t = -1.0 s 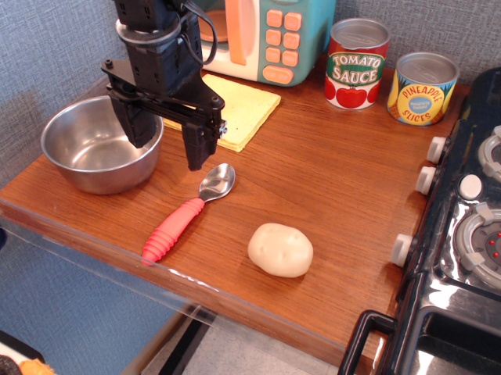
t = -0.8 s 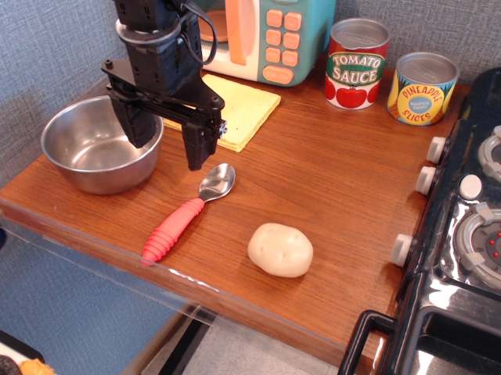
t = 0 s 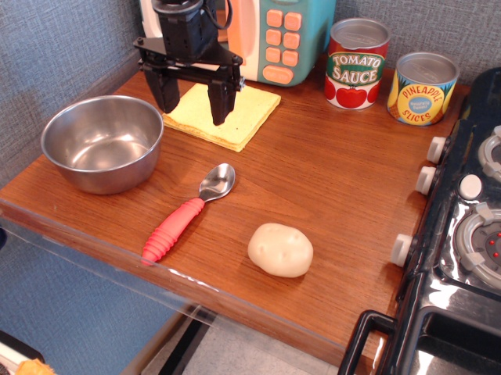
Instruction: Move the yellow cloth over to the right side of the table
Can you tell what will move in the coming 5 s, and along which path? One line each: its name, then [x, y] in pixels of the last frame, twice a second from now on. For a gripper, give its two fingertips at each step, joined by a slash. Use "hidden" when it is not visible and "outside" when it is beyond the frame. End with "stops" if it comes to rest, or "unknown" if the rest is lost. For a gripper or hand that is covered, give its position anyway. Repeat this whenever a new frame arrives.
yellow folded cloth: [222, 111] [222, 111] [224, 111] [226, 108] [246, 126] [300, 139] [347, 150] [364, 159] [370, 166] stops
black robot gripper: [168, 112]/[218, 124] [177, 101]/[219, 111] [186, 108]/[222, 119] [190, 106]/[225, 117] [207, 122]/[244, 135] [260, 135]/[303, 150] [305, 146]/[352, 161] [326, 141]/[375, 158] [340, 127]/[392, 148] [285, 118]/[340, 138] [252, 112]/[309, 132]

